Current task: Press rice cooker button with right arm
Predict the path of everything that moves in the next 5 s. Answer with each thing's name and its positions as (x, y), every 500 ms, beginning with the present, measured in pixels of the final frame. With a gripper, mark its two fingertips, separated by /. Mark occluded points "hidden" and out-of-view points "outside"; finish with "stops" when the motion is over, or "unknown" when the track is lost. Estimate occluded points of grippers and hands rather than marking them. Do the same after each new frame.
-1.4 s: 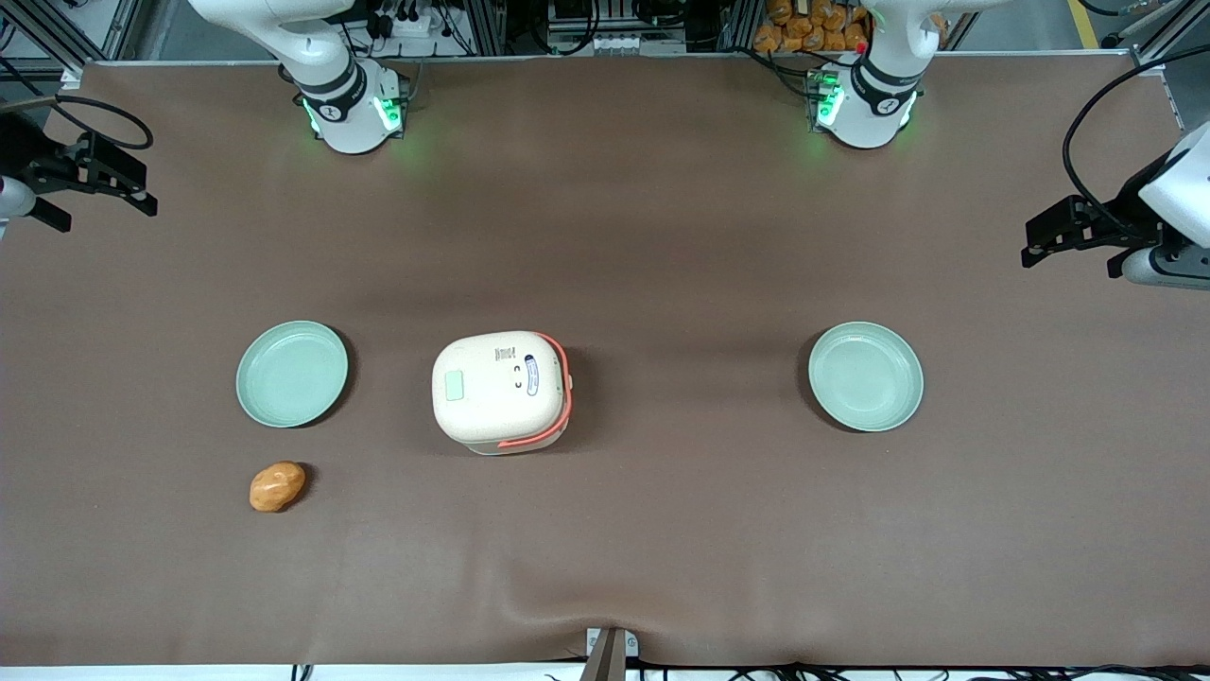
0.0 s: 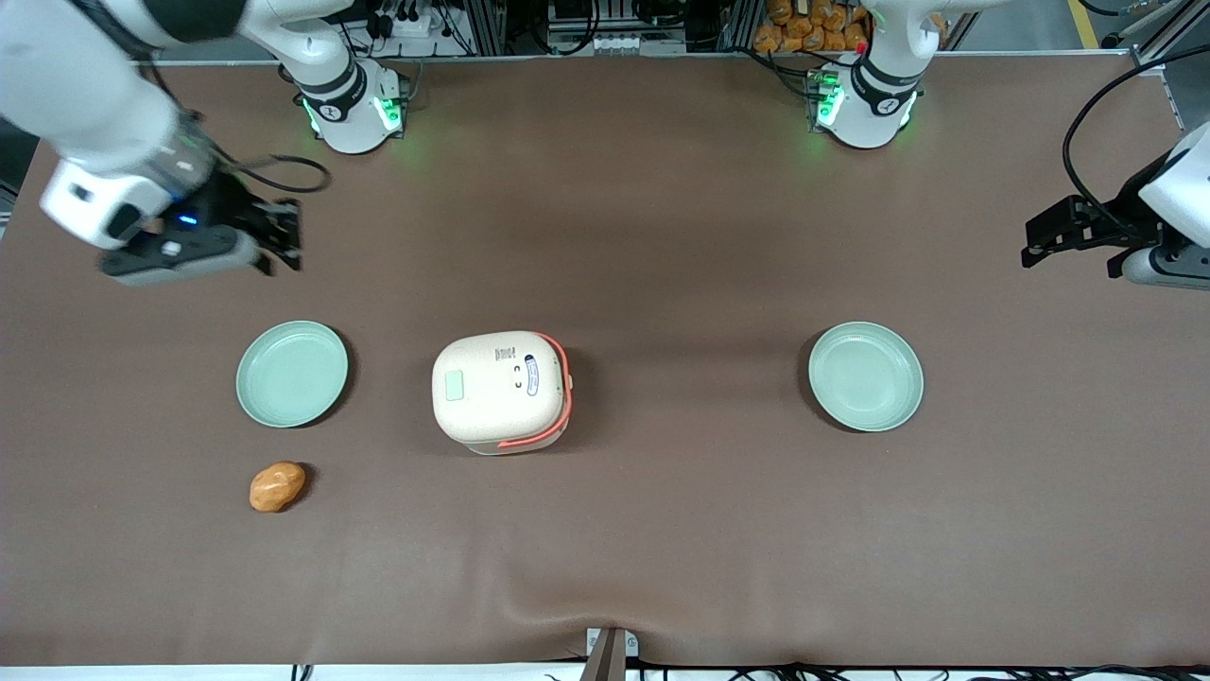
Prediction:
gripper: (272, 271)/(299, 265) (392, 323)/(393, 323) (443, 359)/(443, 359) (445, 381)/(446, 381) (448, 388)/(448, 388) (454, 387)/(455, 387) (456, 391)/(457, 390) (425, 372)/(426, 372) (291, 316)/(324, 313) (154, 262)/(233, 250) (130, 239)/(205, 226)

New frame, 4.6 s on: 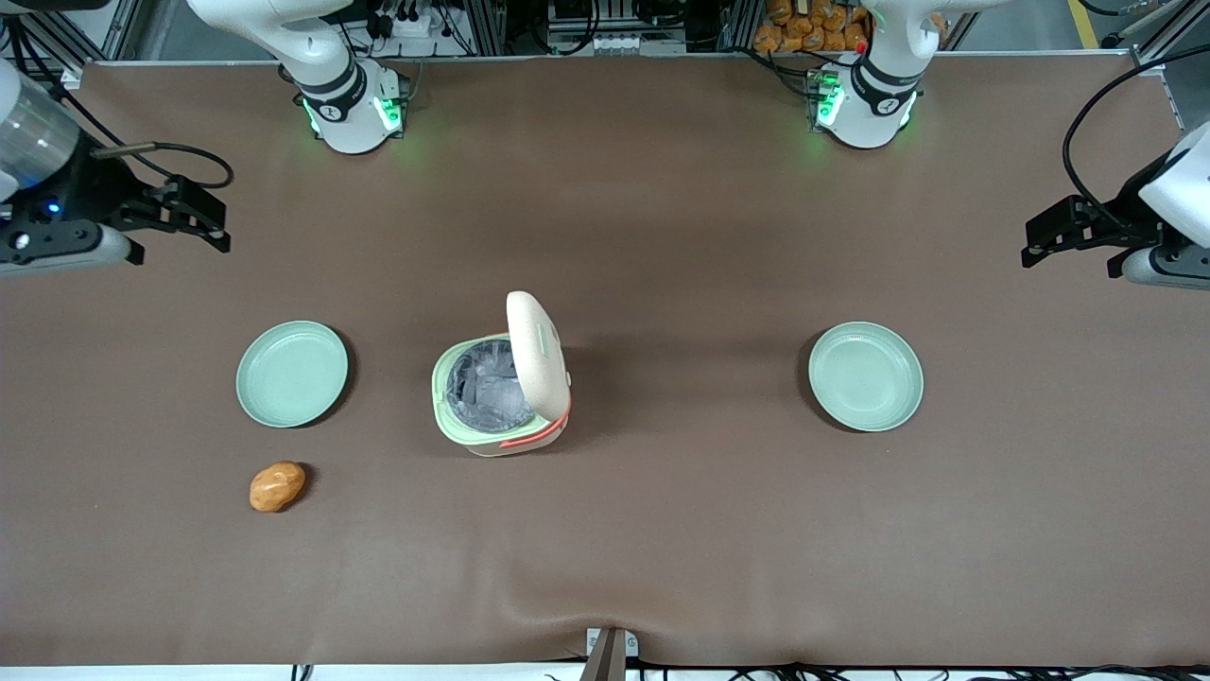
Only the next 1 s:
gripper: (146, 257)/(225, 245) (129, 237)/(204, 223) (128, 228)/(203, 215)

